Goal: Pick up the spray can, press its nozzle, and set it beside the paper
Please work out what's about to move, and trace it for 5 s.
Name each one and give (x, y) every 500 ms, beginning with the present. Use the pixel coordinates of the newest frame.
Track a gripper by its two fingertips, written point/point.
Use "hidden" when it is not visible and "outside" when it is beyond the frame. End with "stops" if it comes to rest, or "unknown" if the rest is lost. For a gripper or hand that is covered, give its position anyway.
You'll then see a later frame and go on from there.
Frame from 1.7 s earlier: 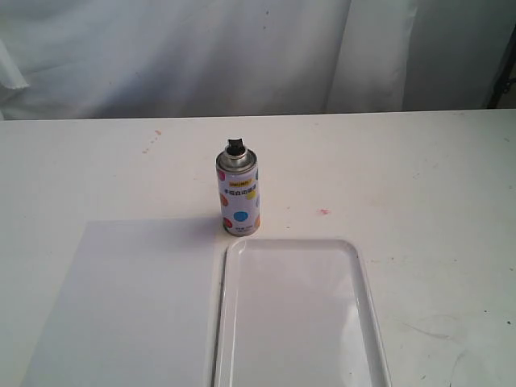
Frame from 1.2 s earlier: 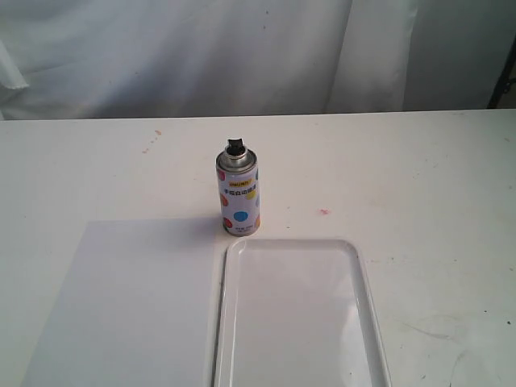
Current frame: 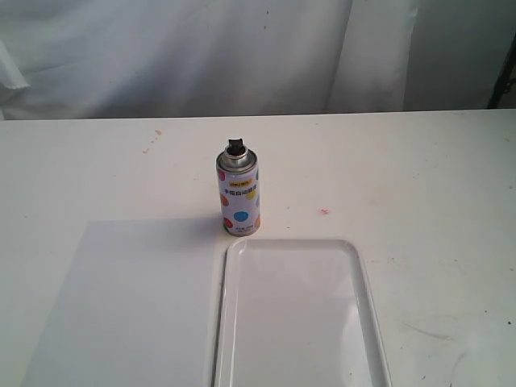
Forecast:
robot's right gripper: outside outside outside (466, 62)/(466, 62) (423, 133)/(423, 133) (393, 159)/(393, 159) (317, 160)/(317, 160) (278, 190)/(310, 166) (243, 203)/(278, 177) (227, 198)/(261, 173) (221, 186)/(254, 163)

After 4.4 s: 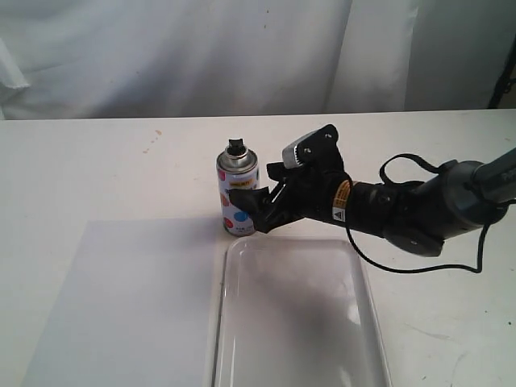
spray can with colorful dots: (239, 192) (239, 191) (239, 188) (237, 187) (238, 186) (236, 173) (206, 185) (190, 188) (188, 187) (188, 201) (201, 208)
robot's right gripper: (232, 197)/(266, 173) (222, 191)/(256, 167) (216, 187)/(250, 167) (206, 190)/(241, 169) (209, 191)/(237, 173) (208, 179)/(235, 159) (191, 158)/(221, 129) (164, 202)/(185, 157) (171, 206)/(174, 158) (173, 221)/(172, 174) (166, 232)/(177, 185)

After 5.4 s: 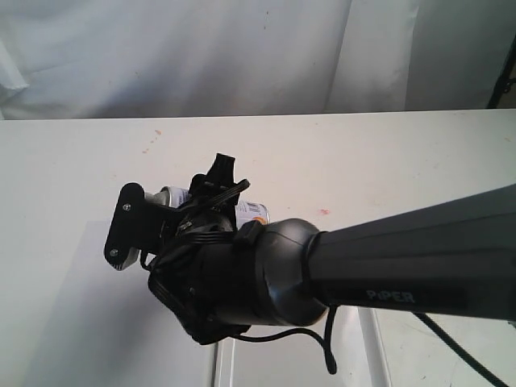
spray can with colorful dots: (211, 213) (213, 215) (213, 217) (213, 222) (213, 222) (213, 222) (207, 233) (206, 226) (207, 217) (207, 224) (207, 225)
robot's left gripper: outside outside outside outside outside (58, 155)/(58, 155) (103, 175)/(103, 175) (130, 196)/(130, 196) (117, 193)/(117, 193) (131, 209)/(131, 209) (135, 214)/(135, 214)
robot's right gripper: (194, 232)/(206, 187) (197, 235)/(209, 190) (197, 237)/(210, 192) (197, 241)/(211, 196) (197, 242)/(212, 197) (198, 242)/(212, 197) (192, 251)/(204, 206) (188, 238)/(201, 194) (198, 240)/(212, 198) (199, 244)/(212, 202) (197, 247)/(211, 204)

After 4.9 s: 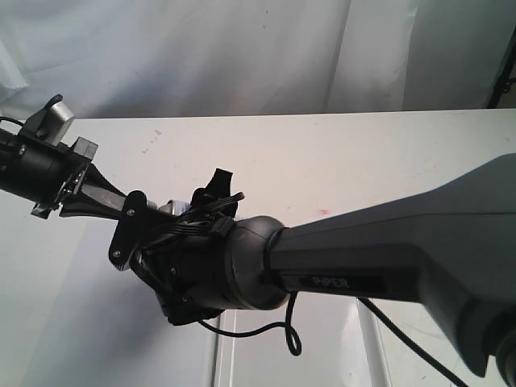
spray can with colorful dots: (207, 225) (205, 226) (206, 225) (207, 225) hidden (255, 156) (285, 177) (315, 200) (290, 221) (279, 233) (276, 245)
robot's left gripper: (135, 215)/(135, 215) (140, 217)/(140, 217) (144, 223)/(144, 223) (144, 222)/(144, 222) (110, 178)/(110, 178) (38, 162)/(38, 162) outside outside outside outside outside
robot's right gripper: (199, 246)/(212, 204) (196, 247)/(209, 205) (197, 247)/(211, 204) (197, 247)/(210, 205) (198, 234)/(220, 193) (208, 175)/(251, 147) (243, 179)/(288, 157) (277, 224)/(310, 197) (258, 233)/(286, 203) (245, 242)/(271, 213) (244, 252)/(270, 222)

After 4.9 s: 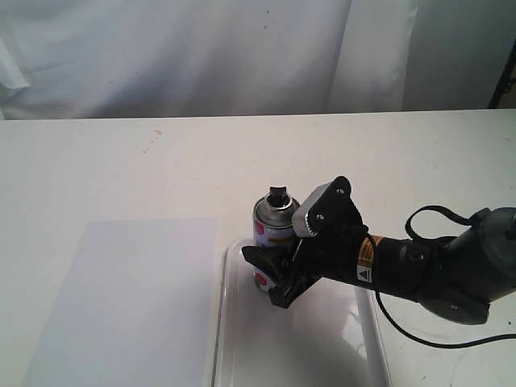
robot's right gripper: (244, 252)/(270, 222) (238, 250)/(270, 215) (230, 220)/(266, 181) (263, 122)/(296, 99) outside outside stops

